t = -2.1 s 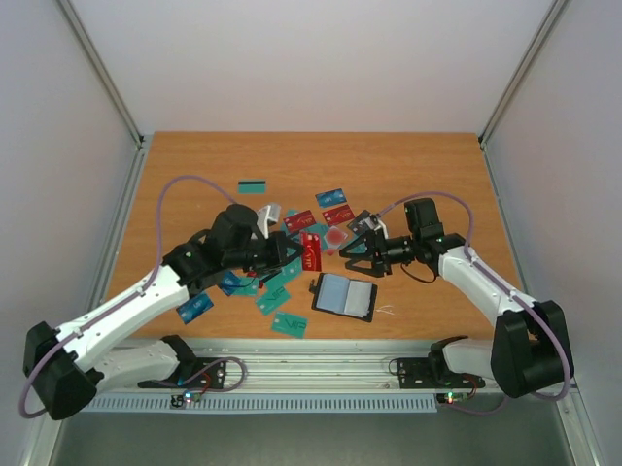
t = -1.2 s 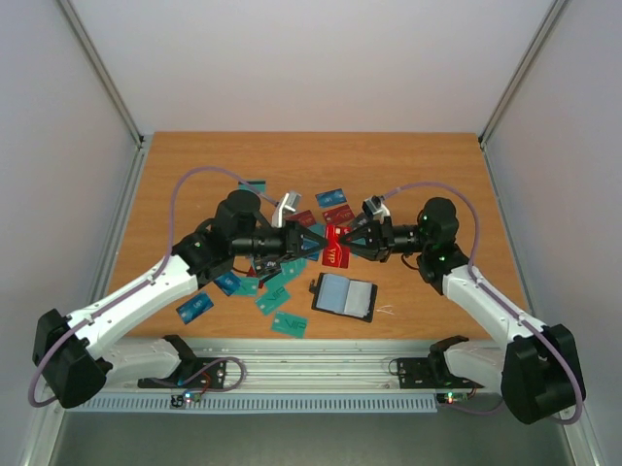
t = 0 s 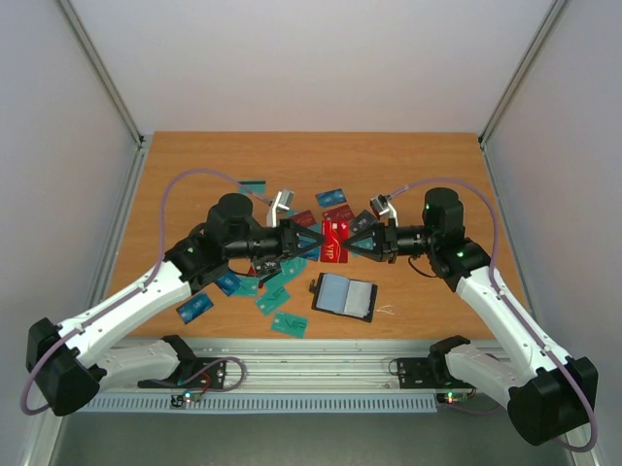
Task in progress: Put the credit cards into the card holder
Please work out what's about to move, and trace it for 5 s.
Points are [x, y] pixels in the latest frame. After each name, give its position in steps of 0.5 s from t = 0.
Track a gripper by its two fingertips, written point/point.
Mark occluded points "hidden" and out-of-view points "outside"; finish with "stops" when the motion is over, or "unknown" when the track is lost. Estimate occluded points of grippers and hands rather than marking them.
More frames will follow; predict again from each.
red VIP credit card: [334, 242] [335, 246] [348, 265] [362, 293] [363, 296] [359, 293] [355, 292] [352, 294] [350, 294] [349, 294] [344, 293]
robot's left gripper: [324, 240]/[324, 240] [325, 245]/[327, 243] [312, 263]/[328, 260] [325, 283]/[338, 285] [329, 285]/[334, 286] [325, 291]/[327, 291] [324, 291]/[326, 292] stops
robot's right gripper: [344, 247]/[344, 247] [345, 250]/[345, 250] [357, 269]/[357, 269] [368, 294]/[368, 294] [369, 298]/[369, 298] [363, 295]/[363, 295] [358, 294]/[358, 294] [356, 296]/[356, 296] [355, 297]/[355, 297] stops

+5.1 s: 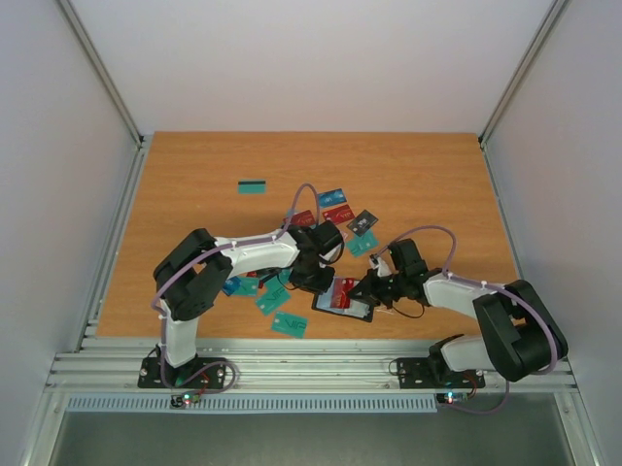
robot's right gripper: [348, 296]/[348, 296] [343, 295]/[343, 295] [341, 295]/[342, 295] [342, 290]/[352, 291] [342, 293]/[351, 293] [340, 293]/[346, 293] [338, 294]/[343, 294] stops

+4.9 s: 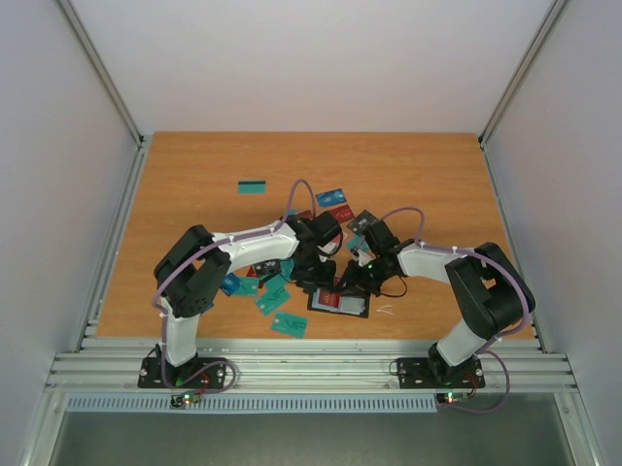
robot's left gripper: [319, 292]/[333, 294] [315, 294]/[335, 298] [317, 293]/[335, 299] [317, 294]/[334, 299] [318, 294]/[336, 299] [321, 290]/[338, 295] [321, 291]/[333, 295] [318, 290]/[331, 289] [323, 289]/[332, 287] [323, 284]/[334, 282] [329, 283]/[337, 281]

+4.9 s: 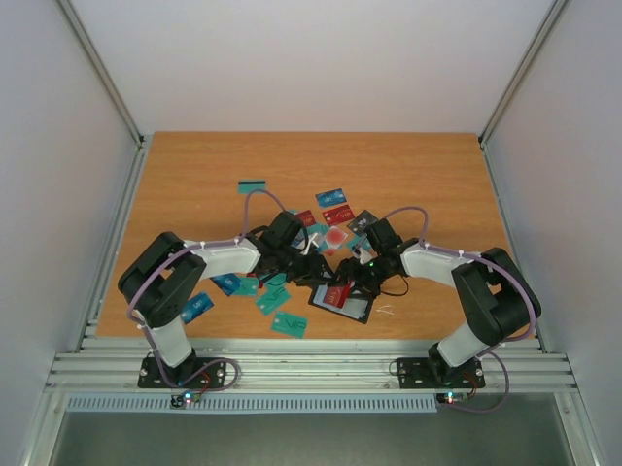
red VIP credit card: [337, 292] [337, 292] [336, 291] [335, 290] [334, 291] [332, 291] [336, 293] hidden hidden [351, 299] [351, 299]
robot's left gripper: [327, 283]/[336, 281] [329, 283]/[338, 281] [323, 286]/[333, 286] [321, 287]/[332, 287] [322, 286]/[333, 287] [325, 286]/[336, 288] [333, 293]/[339, 294] [336, 288]/[340, 290] [341, 291]/[350, 294] [357, 302]/[372, 304] [337, 281]/[357, 286]
robot's right gripper: [329, 291]/[344, 293] [332, 292]/[349, 293] [340, 295]/[344, 296] [341, 298]/[342, 298] [339, 299]/[340, 299] [338, 298]/[339, 298] [337, 298]/[339, 298] [344, 291]/[352, 291] [366, 289]/[393, 286] [373, 279]/[407, 276] [368, 282]/[399, 279]

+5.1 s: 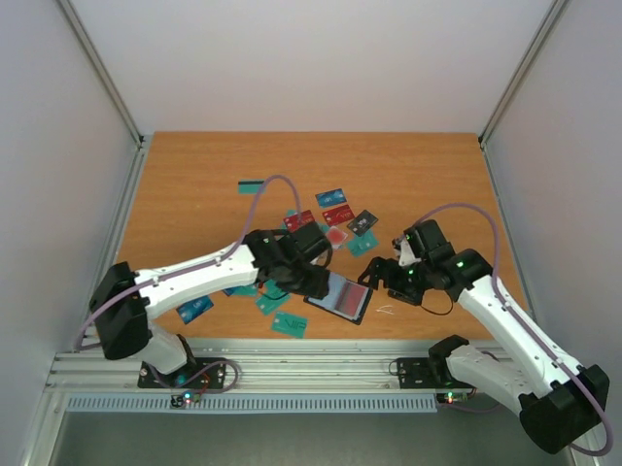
teal VIP credit card: [273, 300] [273, 300] [273, 300] [273, 302] [273, 305] [274, 310] [273, 312] [273, 312] [273, 312] [271, 311] [265, 310]
robot's left gripper: [307, 288]/[328, 293] [265, 302]/[283, 306] [267, 305]/[284, 309] [268, 307]/[283, 310] [271, 314]/[286, 319] [273, 319]/[288, 324] [276, 323]/[291, 328] stops
robot's right gripper: [359, 290]/[387, 287] [334, 313]/[360, 313] [319, 323]/[349, 323] [308, 329]/[338, 329] [300, 333]/[328, 334] [295, 341]/[321, 341] [298, 340]/[319, 341] [296, 340]/[312, 342] [297, 342]/[307, 343] [296, 340]/[304, 340] [294, 330]/[298, 329]

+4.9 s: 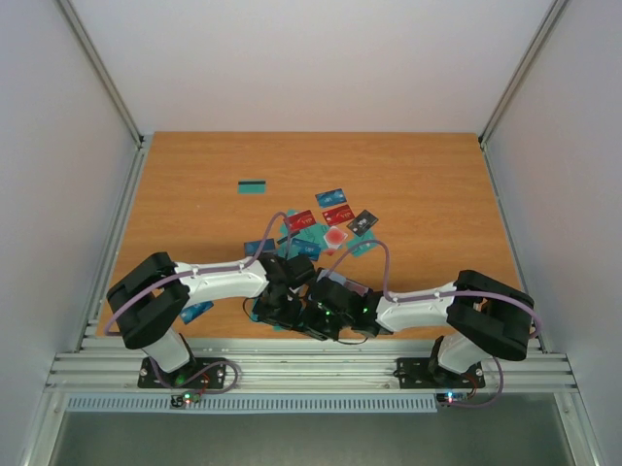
teal VIP credit card: [291, 322] hidden hidden [304, 270] [323, 251] [319, 251] [316, 237] [309, 201] [314, 195] [316, 191] [319, 197]
robot's left gripper: [278, 326]/[292, 331] [277, 323]/[290, 328] [278, 285]/[294, 290] [273, 248]/[293, 253] [300, 233]/[311, 237] [308, 244]/[310, 245] [308, 232]/[308, 232] [298, 200]/[298, 200] [302, 194]/[302, 194] [306, 192]/[306, 192] [296, 218]/[305, 209]
robot's right gripper: [294, 330]/[298, 330] [294, 325]/[294, 325] [290, 311]/[290, 311] [321, 275]/[321, 275] [339, 266]/[339, 266] [337, 266]/[337, 266] [330, 254]/[335, 247] [327, 218]/[333, 218] [321, 196]/[325, 197] [319, 194]/[319, 195] [333, 212]/[333, 212]

